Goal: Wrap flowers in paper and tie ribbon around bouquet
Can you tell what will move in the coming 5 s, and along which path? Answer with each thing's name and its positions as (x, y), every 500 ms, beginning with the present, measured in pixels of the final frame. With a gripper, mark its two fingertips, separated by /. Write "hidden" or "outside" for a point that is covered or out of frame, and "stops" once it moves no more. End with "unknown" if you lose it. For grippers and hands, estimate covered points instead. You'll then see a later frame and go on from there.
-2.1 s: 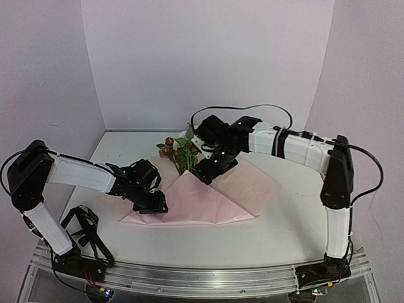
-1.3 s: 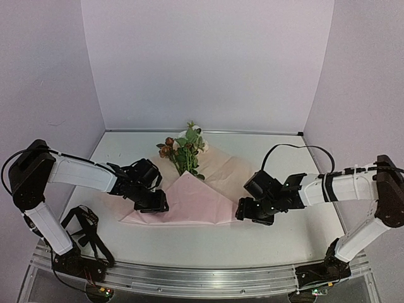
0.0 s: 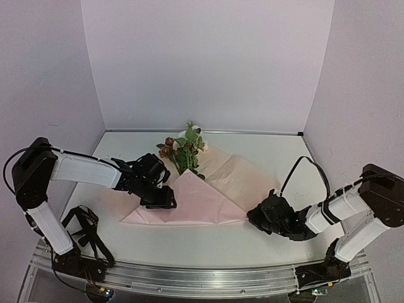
left gripper: (175, 208)/(176, 205) (181, 223)/(184, 221) (179, 228)/(182, 225) (169, 227)/(171, 224) (146, 225)/(149, 222) (138, 223)/(141, 220) (168, 226)/(171, 224) (198, 230)/(201, 228) (219, 232)/(222, 230) (223, 228)/(225, 226) (226, 220)/(228, 218)
right gripper: (247, 214)/(249, 218) (250, 216)/(249, 220) (252, 218)/(251, 222) (252, 219)/(251, 222) (253, 220)/(251, 223) (253, 219)/(252, 223) (251, 218)/(250, 221) (249, 216)/(249, 219) (248, 214)/(248, 216) (250, 212)/(250, 215) (252, 216)/(252, 218)

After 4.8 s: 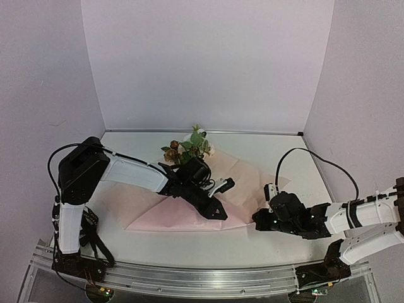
pink wrapping paper: (196, 194) (195, 194) (195, 196) (196, 199) (197, 202) (193, 204) (187, 206) (182, 208) stops
bunch of artificial flowers: (191, 158) (191, 158) (192, 160) (194, 162) (196, 164) stops
left gripper: (225, 220)/(227, 217) (226, 221)/(228, 219) (216, 224)/(219, 222) (199, 230)/(202, 228) (183, 236)/(185, 233) (180, 225)/(182, 222) (186, 200)/(189, 198) (192, 181)/(194, 179) (191, 185)/(193, 183) stops
right gripper: (252, 217)/(252, 219) (251, 214)/(252, 217) (251, 213)/(252, 215) (251, 212)/(251, 214) (250, 211)/(251, 213) (241, 212)/(242, 215) (225, 216)/(226, 218) (211, 219)/(213, 221) (210, 220)/(211, 223) (217, 223)/(220, 228) (224, 228)/(226, 231)

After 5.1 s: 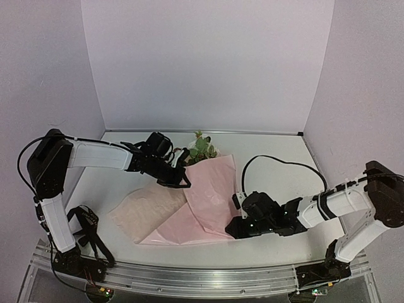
left gripper: (189, 187)/(191, 185) (189, 183)/(191, 181) (195, 197)/(198, 195) (208, 227)/(211, 225) (210, 236)/(212, 234) (209, 236)/(211, 234) stops
right gripper: (225, 229)/(227, 232) (223, 234)/(225, 237) (223, 236)/(224, 240) (222, 236)/(224, 239) (222, 234)/(223, 237) (223, 224)/(225, 227) (218, 233)/(220, 235) (217, 229)/(219, 232) (218, 219)/(221, 222) (219, 208)/(223, 212) (227, 185)/(229, 188)

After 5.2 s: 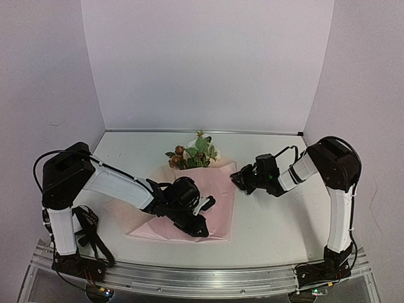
pink wrapping paper: (181, 204) (181, 204) (181, 203) (181, 203) (181, 203) (181, 203) (180, 203) (181, 200) (183, 197) (184, 195) (184, 193)
left gripper: (206, 237)/(209, 235) (199, 224)/(201, 221) (190, 210)/(192, 207) (150, 230)/(154, 226) (131, 239)/(141, 231) (131, 239)/(139, 231) (134, 233)/(136, 229) (134, 226)/(135, 223) (136, 218)/(137, 216) (138, 210)/(139, 208) (140, 208)/(141, 206)
right gripper: (230, 175)/(232, 179) (224, 182)/(227, 186) (219, 189)/(223, 193) (204, 215)/(208, 218) (195, 224)/(198, 226) (192, 226)/(195, 228) (190, 229)/(193, 231) (188, 232)/(191, 234) (184, 236)/(188, 239) (179, 239)/(182, 242) (179, 239)/(182, 242)

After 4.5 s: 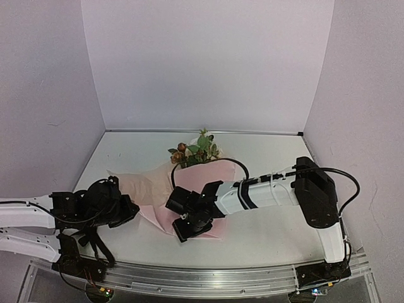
pink wrapping paper: (184, 194) (184, 193) (185, 192) (186, 192) (186, 191) (187, 190) (187, 190) (188, 191) (198, 191) (203, 191) (203, 192)
left gripper: (138, 210)/(140, 208) (140, 208)/(141, 206) (139, 209)/(140, 207) (140, 209)/(140, 207) (144, 205)/(145, 203) (145, 203)/(145, 201) (145, 203)/(146, 201) (147, 202)/(148, 200) (173, 199)/(174, 196) (196, 199)/(197, 197) (204, 201)/(205, 199)
right gripper: (179, 239)/(182, 242) (179, 239)/(182, 242) (180, 233)/(183, 236) (174, 223)/(176, 226) (175, 228)/(178, 231) (177, 230)/(179, 233) (176, 232)/(179, 235) (179, 234)/(182, 237) (223, 229)/(227, 233) (219, 220)/(223, 225) (217, 208)/(224, 213)

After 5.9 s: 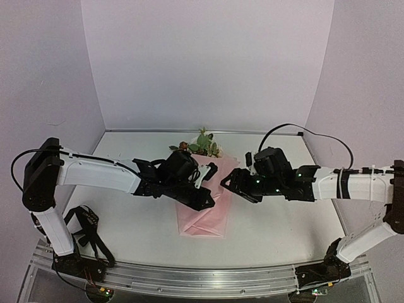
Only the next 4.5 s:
left gripper: (213, 206)/(215, 203) (207, 208)/(210, 204) (191, 226)/(196, 214) (187, 240)/(192, 222) (188, 240)/(192, 224) (192, 238)/(194, 224) (193, 237)/(194, 224) (193, 237)/(194, 224) (191, 236)/(193, 223) (181, 227)/(187, 214)
right gripper: (220, 183)/(231, 189) (218, 183)/(225, 187) (216, 183)/(220, 186) (215, 182)/(218, 184) (216, 182)/(218, 184) (216, 182)/(218, 184) (219, 185)/(221, 187) (222, 187)/(224, 190) (225, 190)/(227, 192) (226, 192)/(228, 195)

